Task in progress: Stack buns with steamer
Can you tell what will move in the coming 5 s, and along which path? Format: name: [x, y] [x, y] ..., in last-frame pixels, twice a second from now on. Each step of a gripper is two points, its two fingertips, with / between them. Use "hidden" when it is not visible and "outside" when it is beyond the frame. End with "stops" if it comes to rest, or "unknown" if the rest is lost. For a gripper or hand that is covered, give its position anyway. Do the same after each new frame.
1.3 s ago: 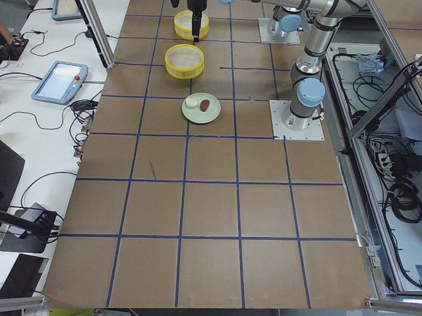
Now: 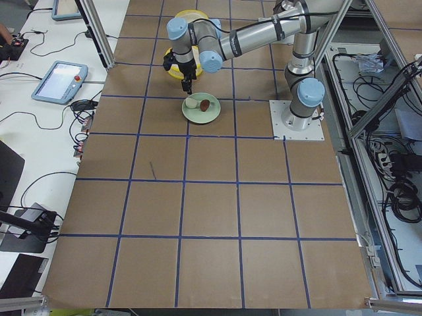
white bun: [191, 103] [191, 103] [191, 97] [189, 87] [184, 74] [179, 61] [176, 56] [174, 55] [173, 55] hidden hidden
yellow steamer basket: [191, 24] [191, 24] [191, 24] [191, 24] [191, 24] [191, 24] [189, 19] [186, 11] [182, 20] [181, 36] [182, 43]
left gripper: [189, 94]/[189, 88] [188, 104]/[189, 98] [187, 102]/[188, 95] [187, 90]/[188, 85] [181, 77]/[182, 71] [174, 63]/[176, 58] [179, 70]/[181, 65] [190, 88]/[191, 83] [201, 104]/[202, 99] [203, 108]/[203, 101] [198, 95]/[198, 89]
right gripper: outside outside outside [192, 7]/[192, 3] [193, 10]/[193, 6] [194, 14]/[194, 10] outside outside [187, 9]/[187, 6] [188, 24]/[188, 21] [189, 31]/[189, 28]

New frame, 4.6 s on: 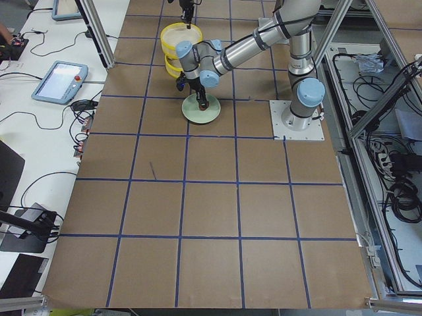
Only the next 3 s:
brown bun: [205, 105] hidden hidden hidden hidden hidden [190, 53]
yellow steamer basket: [181, 40] [182, 44] [183, 47] [184, 51] stops
left gripper: [204, 109]/[204, 102] [196, 90]/[196, 84] [188, 72]/[189, 66] [180, 54]/[181, 48] [181, 53]/[182, 48] [184, 55]/[185, 49] [189, 55]/[189, 49]
right gripper: [189, 28]/[189, 26] [189, 32]/[189, 29] [189, 36]/[189, 33] [189, 40]/[189, 37] [187, 25]/[187, 21] [185, 12]/[185, 8] outside

